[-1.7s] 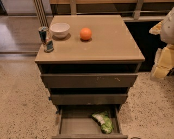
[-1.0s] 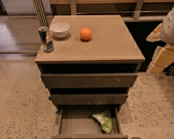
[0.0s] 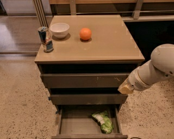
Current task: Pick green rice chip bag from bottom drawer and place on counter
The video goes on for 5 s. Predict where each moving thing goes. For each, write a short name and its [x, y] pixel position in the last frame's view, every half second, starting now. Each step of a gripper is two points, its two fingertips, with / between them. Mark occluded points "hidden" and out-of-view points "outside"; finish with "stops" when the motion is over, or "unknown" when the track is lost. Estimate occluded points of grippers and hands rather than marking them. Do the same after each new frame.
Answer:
robot gripper: [120, 87]/[120, 92] [119, 96]/[121, 100] [117, 105]/[121, 109] [115, 107]/[119, 111] [113, 110]/[117, 114] [111, 114]/[115, 119] [108, 119]/[115, 125] [107, 121]/[115, 129] [107, 122]/[114, 132] [106, 124]/[113, 134] [107, 121]/[107, 132]

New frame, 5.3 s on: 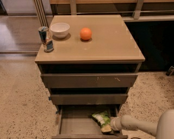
green rice chip bag: [103, 122] [103, 122] [103, 122] [102, 122] [102, 122] [101, 122] [100, 122] [98, 122] [98, 120] stops
robot gripper: [109, 119]/[102, 130] [108, 117]/[100, 129] [107, 117]/[99, 128] [105, 117]/[99, 127] [104, 117]/[98, 125] [103, 117]/[98, 125] [102, 118]/[98, 125] [100, 116]/[98, 126] [99, 113]/[98, 124] [98, 112]/[98, 124] [97, 112]/[97, 123]

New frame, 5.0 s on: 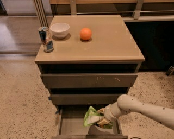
green rice chip bag: [97, 119] [95, 112] [92, 106] [89, 96] [84, 82] [87, 74] [91, 66] [95, 55] [96, 51] [97, 49] [96, 49]
robot gripper: [97, 112]/[97, 123] [95, 104]/[95, 117] [93, 96]/[93, 110] [90, 86]/[90, 101] [85, 71]/[85, 86] [88, 63]/[88, 77] [91, 55]/[91, 68] [94, 45]/[94, 57] [96, 41]/[95, 53] [97, 39]/[96, 50] [96, 40]/[95, 52]

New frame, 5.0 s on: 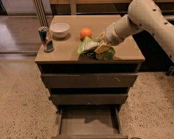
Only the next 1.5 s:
robot gripper: [96, 40]/[95, 52] [96, 40]/[95, 52] [97, 37]/[96, 55] [99, 32]/[96, 60]

